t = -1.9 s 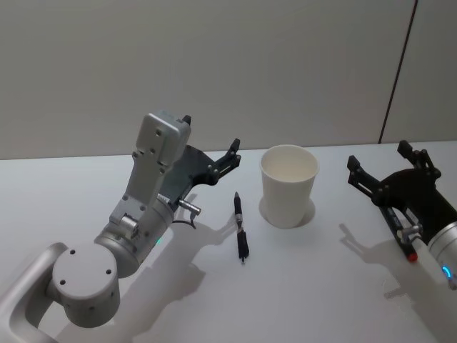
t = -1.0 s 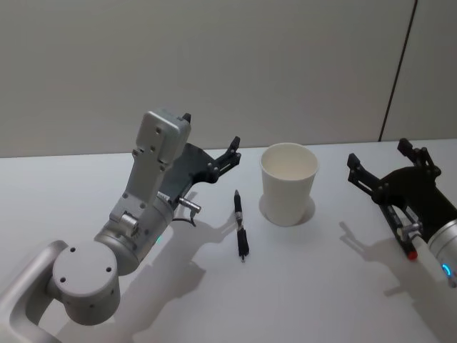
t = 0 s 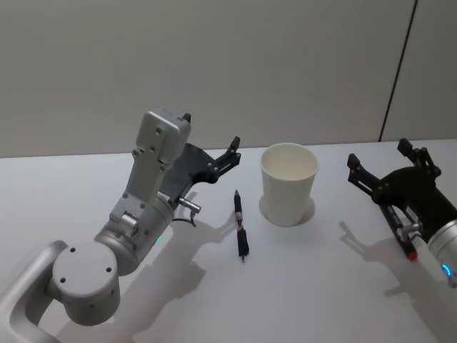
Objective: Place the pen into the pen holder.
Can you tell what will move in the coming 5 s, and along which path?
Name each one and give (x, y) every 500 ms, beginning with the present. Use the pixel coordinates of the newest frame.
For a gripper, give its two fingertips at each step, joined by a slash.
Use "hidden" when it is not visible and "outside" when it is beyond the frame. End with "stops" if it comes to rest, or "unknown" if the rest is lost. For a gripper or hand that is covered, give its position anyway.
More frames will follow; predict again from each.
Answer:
robot's right gripper: (351, 159)/(400, 143) (351, 159)/(400, 143) (351, 159)/(400, 143) (364, 155)/(412, 139) (383, 157)/(429, 142) (380, 170)/(422, 156) (367, 188)/(407, 175) (355, 199)/(395, 187) (356, 203)/(393, 193) (358, 204)/(390, 195) (361, 204)/(389, 196)

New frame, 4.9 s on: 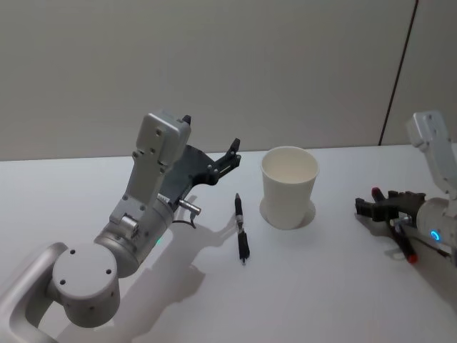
black marker with red ends: (394, 223) (394, 223) (394, 224) (394, 225) (393, 225) (394, 225) (394, 224) (390, 190) (386, 139) (386, 89) (363, 80)
robot's right gripper: (360, 204)/(389, 196) (362, 204)/(388, 197) (364, 204)/(386, 198) (366, 203)/(384, 199) (369, 203)/(382, 199) (371, 203)/(381, 200) (371, 201)/(378, 198) (366, 163)/(374, 160) (363, 110)/(371, 107) (366, 48)/(375, 45) (343, 46)/(352, 42)

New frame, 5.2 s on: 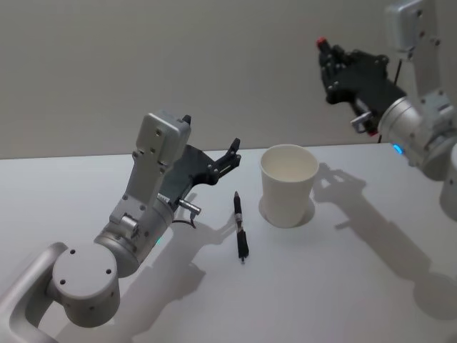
black marker with red ends: (347, 87) (301, 95) (275, 81) (284, 86) (287, 96) (283, 109) (280, 121) (283, 130) (289, 131) (288, 147) (283, 172)
robot's right gripper: (321, 57)/(330, 52) (272, 62)/(281, 56) (243, 50)/(252, 42) (256, 53)/(265, 46) (263, 60)/(273, 55) (259, 76)/(269, 71) (254, 86)/(264, 81) (261, 95)/(271, 90) (268, 97)/(278, 92) (270, 97)/(280, 92) (259, 100)/(290, 86)

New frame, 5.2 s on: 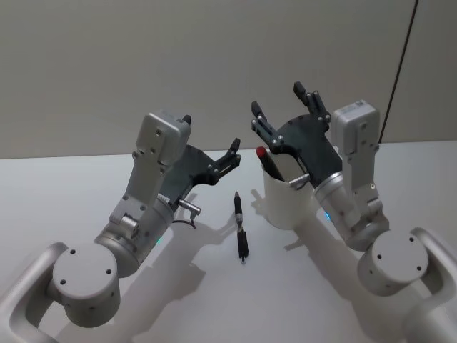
robot's left gripper: (189, 120)/(235, 144) (189, 120)/(235, 144) (189, 120)/(235, 144) (189, 120)/(235, 144) (189, 120)/(235, 144) (189, 120)/(235, 144) (190, 124)/(236, 147) (189, 140)/(236, 156) (194, 166)/(240, 180) (199, 182)/(243, 198) (207, 203)/(250, 221)
robot's right gripper: (255, 103)/(295, 84) (261, 102)/(309, 79) (327, 96)/(376, 70) (357, 93)/(407, 66) (356, 109)/(405, 85) (352, 151)/(401, 134) (351, 158)/(400, 143) stops

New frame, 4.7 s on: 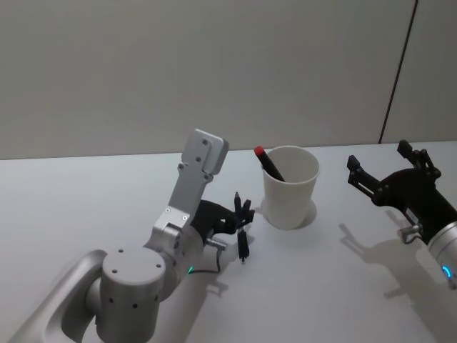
robot's left gripper: (201, 190)/(246, 206) (209, 210)/(252, 228) (210, 218)/(252, 237) (210, 220)/(252, 238) (209, 220)/(251, 238) (212, 221)/(249, 238) (213, 222)/(247, 237) (215, 223)/(245, 236) (217, 224)/(243, 235) (219, 225)/(241, 235) (221, 226)/(239, 234)

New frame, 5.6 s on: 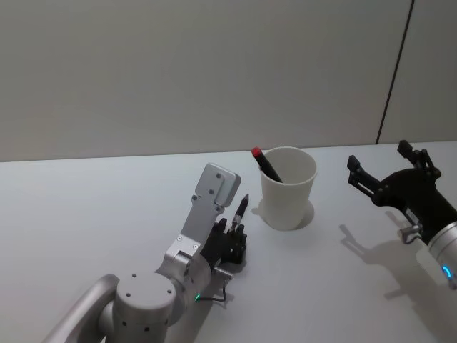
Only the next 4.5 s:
black ballpoint pen: (233, 227) (233, 226) (233, 225) (228, 214) (219, 197) (204, 159) (185, 91) (177, 12) hidden hidden
robot's left gripper: (223, 227)/(236, 233) (225, 228)/(234, 232) (225, 229)/(233, 232) (223, 229)/(231, 232) (212, 212)/(219, 214) (192, 169)/(201, 171) (173, 107)/(183, 109) (166, 26)/(177, 28) outside outside
robot's right gripper: (351, 159)/(400, 143) (351, 158)/(400, 143) (351, 159)/(400, 143) (351, 159)/(400, 143) (351, 159)/(400, 143) (351, 159)/(400, 143) (351, 159)/(400, 143) (352, 153)/(400, 139) (342, 130)/(387, 124) (330, 95)/(369, 97)

